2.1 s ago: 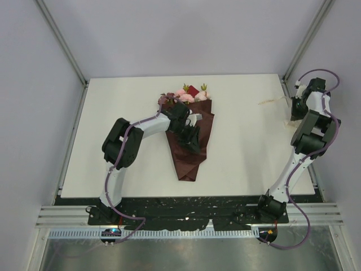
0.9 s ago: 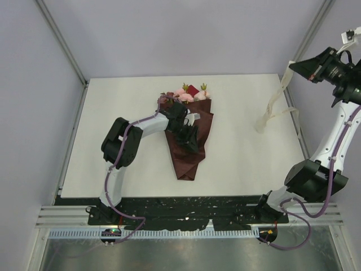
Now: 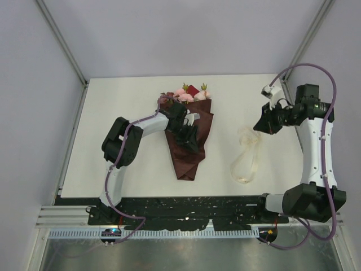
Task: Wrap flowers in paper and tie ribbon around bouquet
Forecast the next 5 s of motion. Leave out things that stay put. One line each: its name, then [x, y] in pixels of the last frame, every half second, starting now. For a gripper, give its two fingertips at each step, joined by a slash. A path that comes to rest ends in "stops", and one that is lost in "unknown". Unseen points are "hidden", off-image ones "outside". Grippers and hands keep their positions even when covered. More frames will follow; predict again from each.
cream ribbon: [248, 151] [248, 151] [248, 151] [246, 153] [243, 157] [240, 161] [240, 161] [240, 161] [240, 161] [238, 162] [232, 162]
robot's left gripper: [192, 151]/[197, 151] [192, 151]/[198, 151] [192, 151]/[198, 151] [192, 151]/[197, 151] [192, 151]/[197, 151] [192, 151]/[197, 151] [190, 150]/[196, 151] [189, 170]/[190, 185] [200, 179]/[198, 193] [188, 189]/[188, 189] [168, 188]/[168, 188]
robot's right gripper: [255, 128]/[255, 128] [258, 126]/[264, 124] [252, 132]/[258, 129] [234, 124]/[234, 124] [211, 137]/[218, 135] [203, 127]/[210, 132] [200, 127]/[200, 127] [200, 125]/[200, 125] [201, 126]/[201, 126] [202, 126]/[202, 126] [204, 123]/[204, 123]

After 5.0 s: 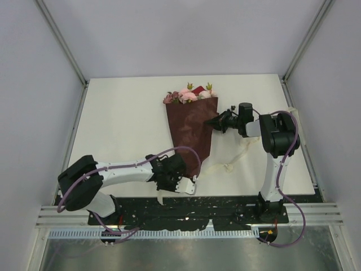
flower bouquet in brown wrapping paper: [191, 128] [191, 130] [192, 131] [188, 135] [182, 135] stops
cream ribbon: [232, 162] [221, 152] [190, 149] [172, 148] [162, 147] [158, 146] [157, 146] [176, 133] [208, 136] [217, 148] [217, 153]
robot's left gripper: [167, 187]/[167, 187] [142, 159]/[142, 159] [99, 148]/[99, 148] [74, 133]/[74, 133] [57, 125]/[57, 125] [43, 109]/[43, 109] [53, 92]/[53, 92] [138, 78]/[138, 78] [224, 109]/[224, 109] [234, 121]/[235, 127] [205, 107]/[209, 113]
robot's right gripper: [204, 123]/[204, 123] [204, 125]/[204, 126] [205, 128]/[205, 128] [202, 134]/[202, 134] [195, 135]/[195, 135] stops

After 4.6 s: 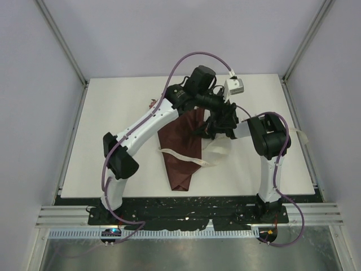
cream ribbon: [217, 151] [217, 154] [215, 155] [213, 154] [212, 154] [217, 136] [218, 131] [217, 132] [215, 134] [216, 134] [218, 133]
robot's left gripper: [234, 114]/[237, 126] [184, 112]/[188, 115] [183, 137]/[186, 137] stops
robot's right gripper: [193, 134]/[193, 135] [192, 134]/[192, 134] [192, 134]/[195, 137] [216, 138]/[225, 139] [227, 160]/[230, 160] [239, 113]/[239, 112] [245, 120]/[248, 120] [265, 119]/[275, 117] [249, 143]/[257, 141] [260, 133]/[261, 133] [266, 124]/[275, 121]

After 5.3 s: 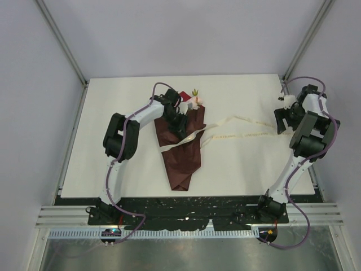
cream ribbon: [220, 133] [220, 134] [220, 135] [220, 135] [218, 132] [211, 131] [203, 131] [202, 133] stops
robot's left gripper: [184, 138]/[186, 139] [184, 138]/[186, 139] [184, 138]/[186, 139] [184, 138]/[186, 139] [185, 135]/[187, 136] [179, 124]/[187, 125] [173, 96]/[181, 110] [167, 125]/[170, 132] [173, 142]/[174, 152] [176, 142]/[176, 148] [175, 144]/[175, 144]
robot's right gripper: [278, 133]/[291, 130] [271, 136]/[285, 131] [280, 135]/[280, 135] [292, 144]/[293, 144] [278, 120]/[278, 120] [233, 93]/[233, 93] [190, 99]/[190, 99] [184, 118]/[184, 117] [182, 126]/[182, 126] [177, 122]/[177, 122] [174, 125]/[174, 125]

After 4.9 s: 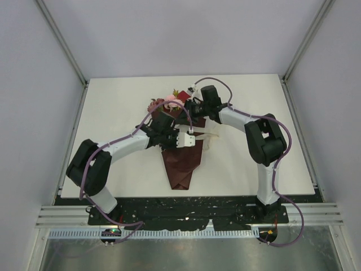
robot's left gripper: [175, 145]/[175, 145] [176, 141]/[176, 141] [176, 138]/[176, 138] [177, 136]/[177, 136] [173, 131]/[173, 142] [182, 147]/[178, 159] [182, 147]/[178, 159] [183, 146]/[179, 157] [174, 150]/[174, 150] [148, 137]/[148, 137] [145, 138]/[145, 138]
robot's right gripper: [174, 124]/[174, 124] [174, 142]/[174, 142] [178, 134]/[182, 135] [182, 136]/[187, 137] [194, 127]/[198, 128] [226, 131]/[234, 125] [229, 130]/[237, 121] [226, 126]/[226, 125] [234, 128]/[234, 128] [252, 128]/[252, 128] [241, 132]/[241, 132]

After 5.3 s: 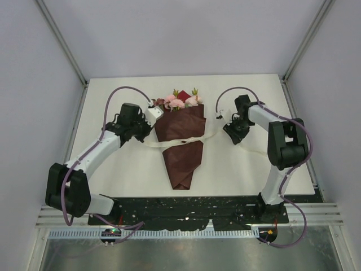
flower bouquet in brown wrapping paper: [180, 134] [181, 134] [182, 132] [187, 127] stops
cream ribbon: [197, 139] [198, 140] [196, 140] [193, 142] [193, 145] stops
robot's left gripper: [149, 133]/[149, 133] [150, 134]/[150, 134] [121, 127]/[121, 127] [89, 133]/[89, 133] [85, 136]/[85, 136] [77, 140]/[77, 140] [82, 138]/[82, 138] [95, 124]/[111, 135] [135, 130]/[140, 148] [162, 145]/[160, 161] [161, 148]/[161, 149]
robot's right gripper: [235, 144]/[238, 139] [236, 136]/[237, 135] [264, 128]/[264, 128] [280, 151]/[280, 151] [290, 155]/[290, 154] [291, 154]/[291, 153] [288, 151]/[288, 151] [269, 140]/[281, 129] [228, 152]/[230, 135] [221, 162]/[222, 147] [218, 151]/[218, 150]

